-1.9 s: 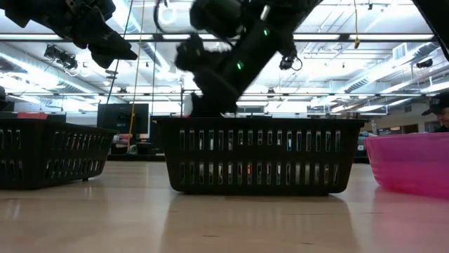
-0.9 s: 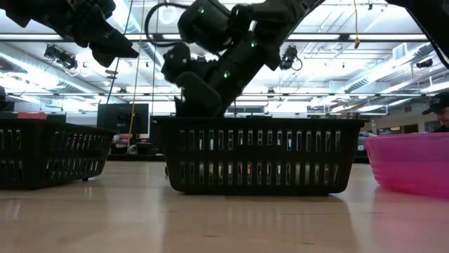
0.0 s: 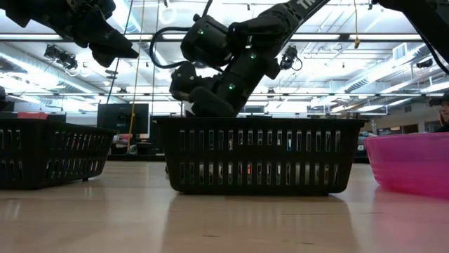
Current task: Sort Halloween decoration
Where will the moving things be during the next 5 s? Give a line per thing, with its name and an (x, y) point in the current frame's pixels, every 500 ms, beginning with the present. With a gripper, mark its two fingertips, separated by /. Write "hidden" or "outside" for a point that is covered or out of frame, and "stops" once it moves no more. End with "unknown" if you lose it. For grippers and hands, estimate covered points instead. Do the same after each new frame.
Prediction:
small black decoration: (171, 170) (170, 169) (170, 169) (170, 169) (170, 169) (170, 169) (168, 169) (147, 142) (128, 115) hidden hidden
robot's right gripper: (177, 165)/(181, 166) (178, 161)/(185, 158) (164, 148)/(170, 149) (165, 148)/(174, 149) (160, 163)/(170, 161) (164, 164)/(173, 162) (169, 174)/(173, 172) (164, 150)/(166, 150) (107, 97)/(109, 99) (88, 124)/(92, 126) (84, 118)/(93, 122)

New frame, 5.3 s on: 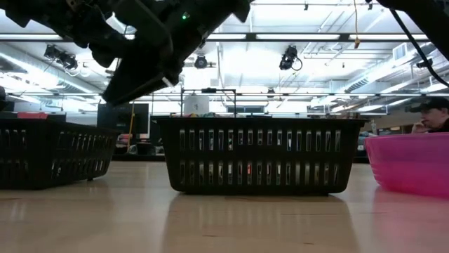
long black decoration: hidden hidden hidden hidden hidden hidden (137, 116) (87, 115) hidden hidden hidden
robot's right gripper: (109, 100)/(116, 103) (176, 125)/(179, 125) (204, 139)/(207, 139) (211, 172)/(215, 167) (213, 174)/(215, 172) (199, 161)/(200, 160) (143, 119)/(144, 119) (85, 117)/(87, 118) (83, 118)/(90, 122) (162, 117)/(166, 117) (206, 140)/(209, 138)

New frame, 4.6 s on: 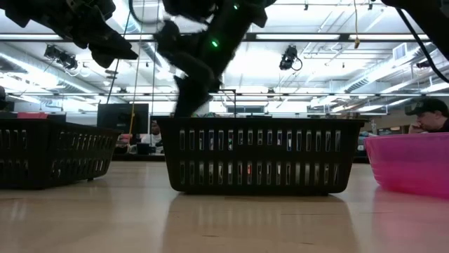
robot's right gripper: (175, 124)/(179, 123) (207, 141)/(212, 138) (211, 162)/(218, 156) (211, 165)/(216, 162) (212, 169)/(215, 167) (203, 143)/(205, 144) (216, 118)/(213, 125) (229, 116)/(223, 124) (225, 132)/(220, 140) (224, 116)/(222, 123) (245, 139)/(245, 136)

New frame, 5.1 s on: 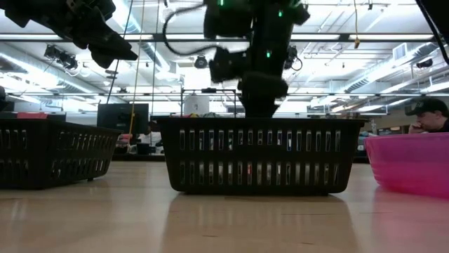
small orange decoration: (248, 169) (248, 169) hidden hidden hidden hidden (377, 121) (405, 146) hidden hidden hidden
robot's right gripper: (248, 145)/(248, 142) (250, 163)/(250, 157) (251, 174)/(250, 169) (251, 173)/(250, 171) (244, 143)/(243, 145) (323, 114)/(321, 119) (374, 103)/(366, 110) (426, 146)/(414, 151) (436, 147)/(421, 155) (372, 133)/(363, 133) (303, 151)/(300, 148)

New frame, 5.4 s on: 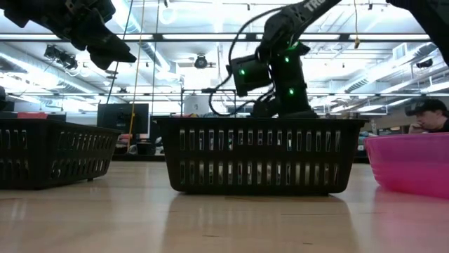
small black decoration: hidden hidden hidden hidden hidden hidden (100, 85) (86, 86) (77, 110) hidden hidden
robot's right gripper: (305, 161)/(303, 158) (306, 172)/(304, 170) (304, 169)/(303, 169) (267, 142)/(267, 143) (169, 81)/(170, 84) (96, 44)/(99, 47) (93, 75)/(96, 78) (85, 68)/(88, 71) (68, 106)/(72, 108) (75, 107)/(85, 112) (191, 111)/(196, 110)

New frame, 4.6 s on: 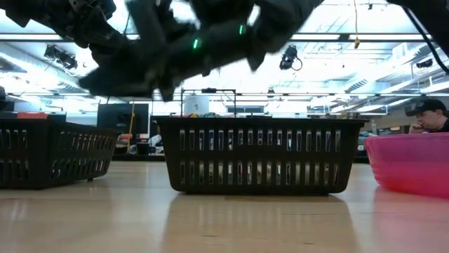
ruffled orange decoration: hidden hidden hidden hidden hidden hidden hidden hidden (371, 105) (412, 111) (418, 167)
robot's right gripper: (84, 85)/(93, 92) (208, 118)/(213, 116) (254, 153)/(261, 151) (255, 155)/(264, 155) (253, 168)/(262, 166) (256, 172)/(263, 171) (266, 162)/(271, 163) (278, 130)/(281, 136) (345, 103)/(344, 118) (408, 92)/(405, 112) (409, 111)/(407, 132)

